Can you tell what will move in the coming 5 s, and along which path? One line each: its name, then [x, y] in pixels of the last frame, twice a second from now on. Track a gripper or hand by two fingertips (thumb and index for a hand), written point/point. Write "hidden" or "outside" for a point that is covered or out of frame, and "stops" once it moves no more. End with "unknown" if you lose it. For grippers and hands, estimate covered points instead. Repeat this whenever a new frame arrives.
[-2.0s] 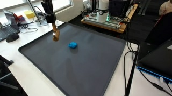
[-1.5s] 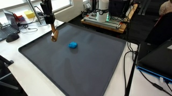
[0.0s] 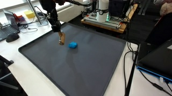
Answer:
wooden roller: [62, 37] [62, 38] [61, 39] [61, 41] [61, 42] [60, 42] [56, 42] [54, 39] [57, 38] [63, 38] [68, 39]
human hand: [159, 1]/[157, 4] [154, 1]/[151, 6] [148, 4]/[146, 10] [143, 6]/[142, 13] [139, 7]/[139, 14] [143, 3]/[143, 9] outside outside outside outside outside
gripper: [57, 24]/[56, 28] [56, 27]/[55, 30] [55, 28]/[53, 32] [54, 30]/[52, 34] [54, 32]/[52, 36] [52, 32]/[51, 36] [48, 31]/[46, 35] [44, 26]/[43, 30] [49, 24]/[49, 27] [57, 24]/[59, 27] [64, 24]/[68, 26]

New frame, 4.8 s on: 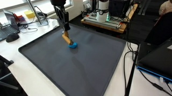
wooden roller: [67, 38] [69, 39] [72, 41] [71, 42] [77, 43] [82, 41] [84, 41] [84, 41] [84, 42] [87, 41] [89, 40]
gripper: [62, 24]/[65, 26] [67, 24]/[72, 27] [70, 26]/[76, 28] [70, 27]/[76, 29] [77, 29]/[84, 32] [85, 28]/[91, 30] [89, 29]/[94, 31] [91, 31]/[95, 31] [92, 34]/[95, 33] [93, 36]/[97, 33] [91, 31]/[96, 28]

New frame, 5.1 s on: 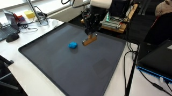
wooden roller: [90, 39] [78, 35] [74, 36] [72, 39] [71, 41] [71, 41] [72, 42] [72, 42] stops
human hand: outside outside outside [154, 0]/[149, 2] [156, 1]/[151, 3] [160, 1]/[155, 4] [162, 2]/[157, 6] [162, 3]/[158, 9] [163, 5]/[160, 11] [163, 7]/[161, 13] [164, 7]/[162, 14]
gripper: [89, 30]/[94, 27] [74, 23]/[80, 20] [65, 24]/[71, 21] [66, 29]/[71, 27] [65, 32]/[70, 30] [65, 32]/[71, 31] [66, 33]/[71, 31] [66, 33]/[71, 31] [66, 33]/[72, 32] stops

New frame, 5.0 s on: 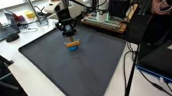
wooden roller: [72, 43] [73, 43] [73, 44] [73, 44] [73, 45] [73, 45] [74, 46] [74, 47] [74, 47] [75, 49] [77, 53]
human hand: [164, 7]/[162, 14] [164, 8]/[162, 15] [164, 8]/[163, 15] [164, 9]/[163, 16] [164, 10]/[163, 17] [164, 10]/[163, 18] [164, 11]/[163, 18] [164, 11]/[163, 19] [164, 11]/[163, 19] [164, 11]/[163, 19] [164, 6]/[161, 12]
gripper: [67, 34]/[72, 33] [67, 35]/[72, 33] [67, 35]/[73, 33] [67, 35]/[73, 34] [68, 36]/[73, 34] [68, 36]/[74, 35] [68, 37]/[74, 35] [68, 38]/[74, 36] [69, 39]/[74, 37] [69, 40]/[75, 38] [72, 45]/[78, 43]

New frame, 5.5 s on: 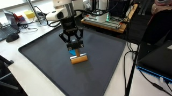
wooden roller: [78, 57] [81, 52] [75, 48] [67, 43] [63, 38] [60, 36] [60, 36] [61, 37] [62, 37] [60, 40] [57, 43]
human hand: [164, 1]/[160, 5] outside outside outside outside outside outside outside [150, 0]/[148, 3] outside outside
gripper: [72, 46]/[79, 45] [75, 41]/[81, 39] [67, 34]/[73, 34] [58, 27]/[63, 28] [55, 21]/[58, 22] [51, 19]/[53, 21] [50, 21]/[51, 23] [51, 22]/[52, 24] [52, 24]/[52, 27] [50, 29]/[49, 32] [48, 32]/[46, 36]

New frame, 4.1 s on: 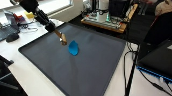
wooden roller: [62, 38] [59, 41] [56, 43] [53, 40] [53, 37] [55, 33] [56, 30] [57, 29] [57, 34] [58, 35] [61, 34]
gripper: [52, 26]/[51, 28] [50, 30]/[48, 33] [48, 32]/[46, 35] [45, 28]/[42, 31] [44, 26]/[41, 29] [47, 23]/[45, 24] [48, 20]/[47, 19] [49, 19]/[48, 19] [50, 24]/[48, 24] [52, 25]/[50, 25] [57, 23]/[55, 23]

